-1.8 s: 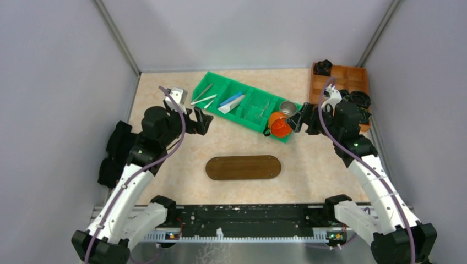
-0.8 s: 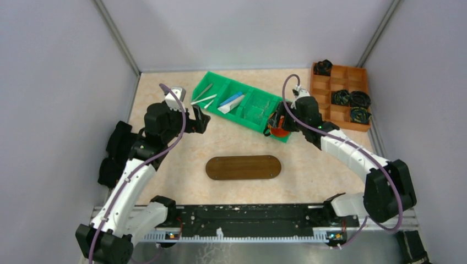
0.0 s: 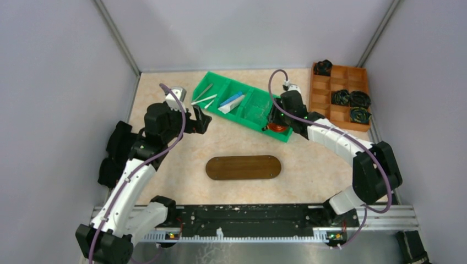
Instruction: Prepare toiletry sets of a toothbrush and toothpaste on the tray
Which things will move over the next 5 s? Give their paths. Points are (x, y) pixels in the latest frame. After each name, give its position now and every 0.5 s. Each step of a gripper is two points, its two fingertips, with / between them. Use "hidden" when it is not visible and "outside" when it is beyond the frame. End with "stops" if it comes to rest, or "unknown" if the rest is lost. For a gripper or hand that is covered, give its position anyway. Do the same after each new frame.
orange mug: (278, 123) (281, 122) (287, 116) (279, 125) (258, 146) (235, 165) (227, 164) (224, 165) (220, 166) stops
left gripper: (212, 118)/(196, 105) (212, 118)/(196, 105) (212, 118)/(196, 105) (212, 119)/(196, 106) (206, 118)/(192, 104) (191, 113)/(177, 97) (183, 113)/(165, 96) stops
right gripper: (271, 117)/(274, 125) (272, 120)/(277, 125) (277, 118)/(282, 121) (270, 129)/(274, 130) (250, 151)/(254, 152) (228, 169)/(232, 169) (219, 168)/(224, 170) (215, 169)/(220, 171) (211, 170)/(217, 172) (209, 167)/(216, 169) (215, 158)/(224, 159)

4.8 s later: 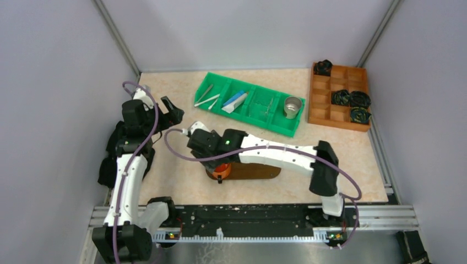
clear plastic holder: (260, 107) (260, 107) (260, 107) (260, 107) (260, 107) (260, 103) (264, 110) (270, 141) (269, 156) (265, 153) (260, 157)
blue toothpaste tube: (233, 98) (233, 98) (233, 98) (233, 98) (232, 100) (228, 105) stops
gray toothbrush: (206, 93) (206, 93) (206, 93) (206, 93) (203, 97) (198, 106) stops
long white toothbrush: (207, 100) (207, 100) (207, 100) (207, 100) (206, 104) (204, 112) stops
white toothbrush: (214, 103) (214, 103) (214, 103) (214, 103) (213, 105) (212, 111) stops
right gripper: (207, 165)/(216, 166) (232, 142)/(240, 143) (256, 120)/(264, 121) (269, 105)/(278, 106) (266, 103)/(273, 103) (267, 98)/(271, 98) (271, 106)/(275, 106) (270, 139)/(274, 137) (258, 154)/(261, 149) (254, 149)/(256, 145) (247, 153)/(248, 145)

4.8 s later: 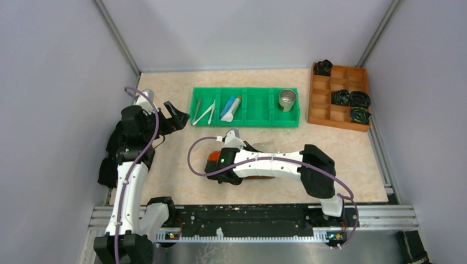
clear plastic holder: (260, 155) (259, 159) (260, 161) (260, 161) (259, 162) (253, 164) (246, 166) (241, 167) stops
right gripper: (248, 151)/(250, 146) (246, 156)/(243, 145) (254, 159)/(252, 148) (278, 159)/(275, 150) (278, 162)/(276, 155) (268, 164)/(266, 156) (259, 164)/(258, 157) (254, 166)/(252, 158) (263, 153)/(262, 147) (278, 103)/(289, 104) (280, 101)/(292, 102)

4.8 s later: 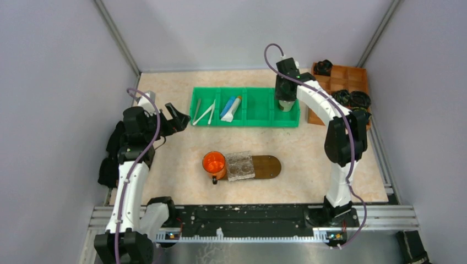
steel cup: (287, 100) (287, 100) (287, 100) (287, 100) (287, 100) (283, 99) (282, 100) (281, 106) (278, 137) (275, 152) (271, 160)
left gripper: (190, 117)/(169, 104) (191, 120)/(169, 105) (191, 120)/(169, 105) (191, 120)/(169, 105) (191, 120)/(169, 105) (191, 120)/(169, 105) (191, 120)/(169, 105) (192, 121)/(170, 106) (188, 130)/(165, 113) (185, 147)/(163, 128) (189, 159)/(171, 138)
right gripper: (279, 100)/(290, 101) (282, 103)/(294, 104) (287, 100)/(300, 104) (288, 99)/(300, 104) (288, 97)/(299, 101) (286, 98)/(295, 102) (287, 98)/(292, 101) (289, 105)/(293, 107) (286, 136)/(290, 138) (283, 150)/(287, 152) (279, 156)/(282, 158)

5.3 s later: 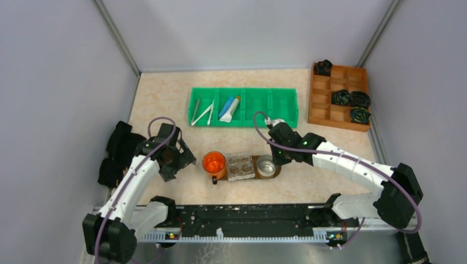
left gripper: (195, 163)/(180, 141) (202, 162)/(190, 141) (205, 162)/(193, 143) (203, 153)/(193, 137) (203, 134)/(196, 120) (203, 125)/(195, 109) (192, 126)/(181, 110) (178, 126)/(164, 112) (177, 125)/(162, 110) stops
right gripper: (274, 161)/(278, 163) (271, 158)/(276, 160) (271, 158)/(275, 160) (268, 155)/(277, 160) (244, 130)/(252, 133) (230, 118)/(237, 121) (222, 122)/(230, 125) (216, 125)/(223, 127) (215, 123)/(222, 125) (216, 120)/(223, 122) (219, 113)/(225, 114)

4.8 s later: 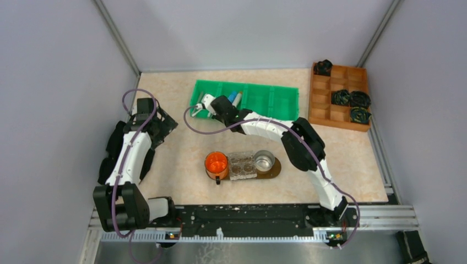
green compartment bin: (244, 102) (245, 102) (245, 101) (245, 102) (246, 102) (246, 102) (246, 102) (246, 102) (247, 103) (252, 107) (253, 110)
blue toothpaste tube: (229, 101) (228, 101) (227, 102) (227, 103) (228, 103) (228, 103) (228, 103) (228, 103) (229, 103) (233, 108) (235, 111)
gray toothbrush: (198, 102) (199, 101) (199, 100) (199, 100) (200, 100) (200, 100) (200, 100) (200, 100) (201, 100) (204, 107) (205, 111)
long white toothbrush: (203, 107) (203, 106) (204, 105) (204, 105) (205, 105) (205, 105) (205, 105) (205, 105) (206, 105) (210, 111) (211, 115)
white toothbrush: (212, 106) (212, 106) (212, 106) (212, 106) (213, 106) (213, 106) (213, 106) (213, 106) (214, 106) (218, 111) (220, 114)
right gripper: (218, 117)/(224, 120) (220, 106)/(225, 106) (222, 92)/(227, 91) (228, 82)/(234, 82) (230, 92)/(238, 91) (229, 97)/(239, 97) (229, 96)/(239, 96) (229, 98)/(239, 97) (232, 100)/(239, 100) (237, 106)/(242, 105) (237, 99)/(242, 99)

